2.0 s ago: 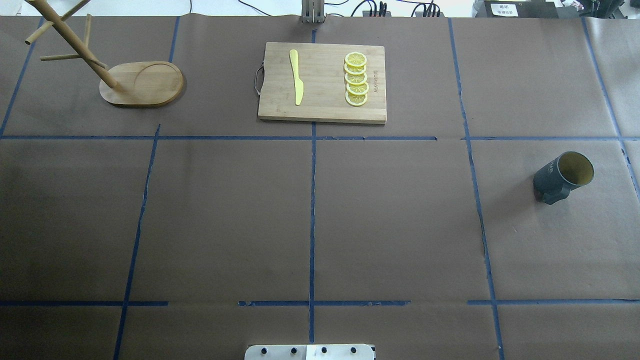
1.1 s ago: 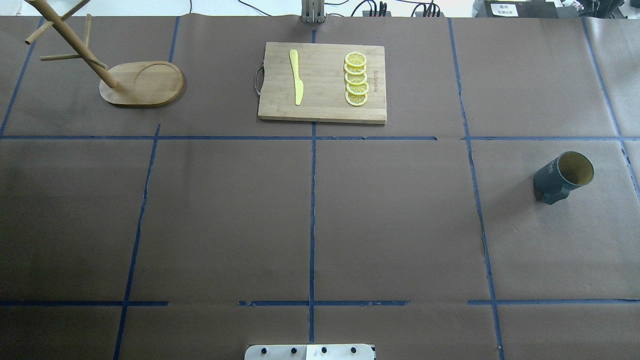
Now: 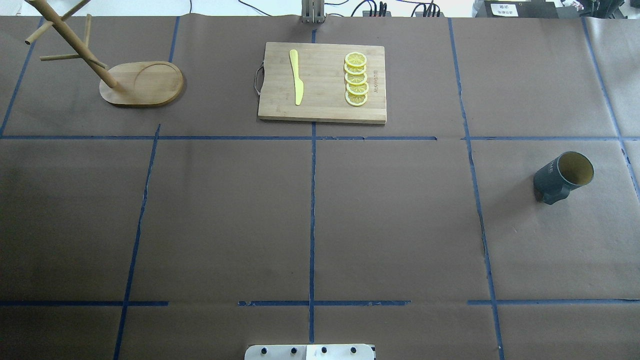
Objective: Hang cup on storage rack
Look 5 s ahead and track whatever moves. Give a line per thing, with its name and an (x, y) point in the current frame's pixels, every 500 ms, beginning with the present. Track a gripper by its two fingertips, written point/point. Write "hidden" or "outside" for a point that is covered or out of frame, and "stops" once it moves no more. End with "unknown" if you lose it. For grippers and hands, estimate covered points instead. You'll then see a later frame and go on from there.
dark teal cup: (563, 177) (563, 177) (563, 177) (563, 177) (563, 177) (563, 177) (563, 164) (534, 132) (454, 140) (343, 185) (307, 191)
robot's right gripper: outside outside (594, 159)/(633, 157) (580, 160)/(617, 159) (571, 167)/(608, 166) (579, 171)/(595, 171) (590, 165)/(592, 165) (560, 135)/(562, 136) (448, 152)/(450, 153) (364, 188)/(366, 189) (324, 193)/(326, 194)

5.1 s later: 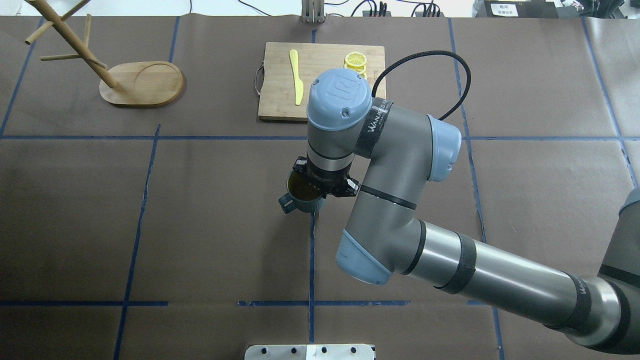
robot's left gripper: outside outside outside outside outside outside/(15, 141) (90, 127)/(113, 153) (181, 157)/(202, 184) (232, 171)/(253, 197) (251, 186)/(273, 213) (268, 200)/(289, 229)
robot's right gripper: (323, 193)/(325, 194) (320, 192)/(321, 193) (311, 188)/(327, 196) (298, 167)/(336, 187) (321, 142)/(360, 165) (360, 124)/(401, 145) (394, 114)/(435, 131) (432, 110)/(474, 120) (461, 110)/(504, 114) (481, 108)/(524, 110) (487, 108)/(530, 110)

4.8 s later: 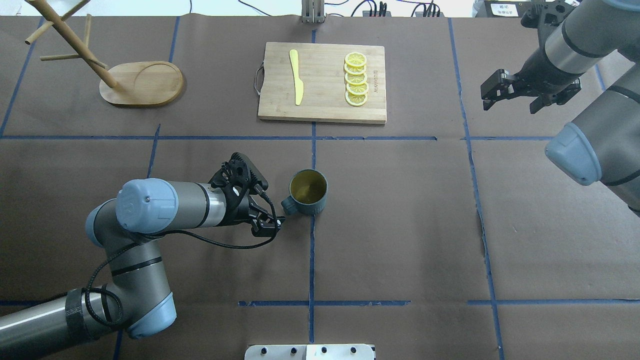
dark teal cup: (306, 193) (306, 193) (306, 193) (310, 189) (312, 184) (299, 144) (272, 104) (238, 64) (208, 28) hidden hidden
robot's left gripper: (259, 193)/(280, 221) (276, 203)/(297, 232) (275, 191)/(296, 217) (282, 196)/(291, 206) (290, 197)/(295, 202) (284, 170)/(291, 174) (249, 115)/(256, 115) (218, 79)/(225, 75) (200, 59)/(206, 52) (187, 29)/(189, 19) outside
robot's right gripper: (485, 107)/(528, 110) (489, 109)/(532, 111) (490, 109)/(533, 112) (490, 109)/(533, 112) (490, 109)/(533, 112) (516, 110)/(559, 111) (596, 113)/(638, 107) outside outside outside outside

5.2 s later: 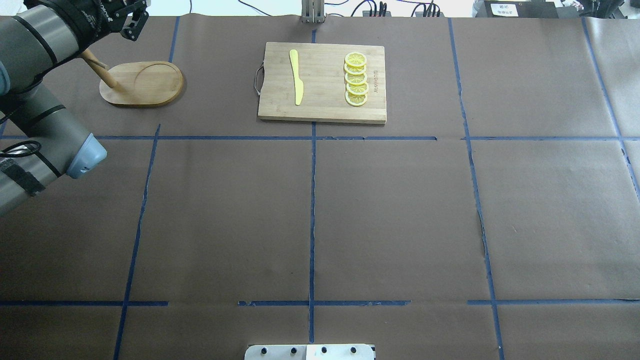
dark teal cup: hidden hidden hidden hidden hidden hidden hidden (99, 4) (90, 11) (86, 14) (89, 16)
robot's left gripper: outside (160, 6)/outside (155, 2)/outside outside outside outside (118, 7)/outside (114, 14)/(106, 5) (108, 22)/(100, 14) (104, 27)/(96, 18) (104, 35)/(91, 22)

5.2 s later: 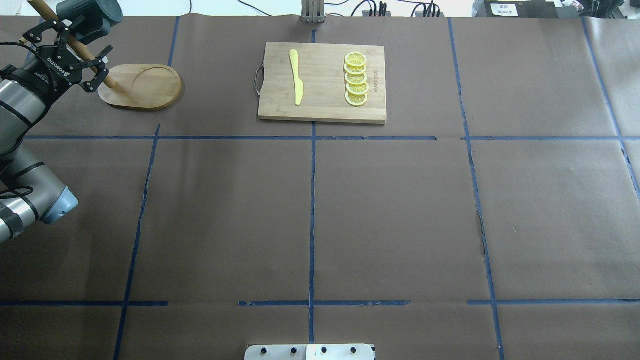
robot's left gripper: (110, 45)/(87, 22) (112, 54)/(77, 18) (88, 71)/(50, 31) (68, 78)/(39, 32) (31, 94)/(30, 55) outside/(14, 86) outside outside outside outside outside

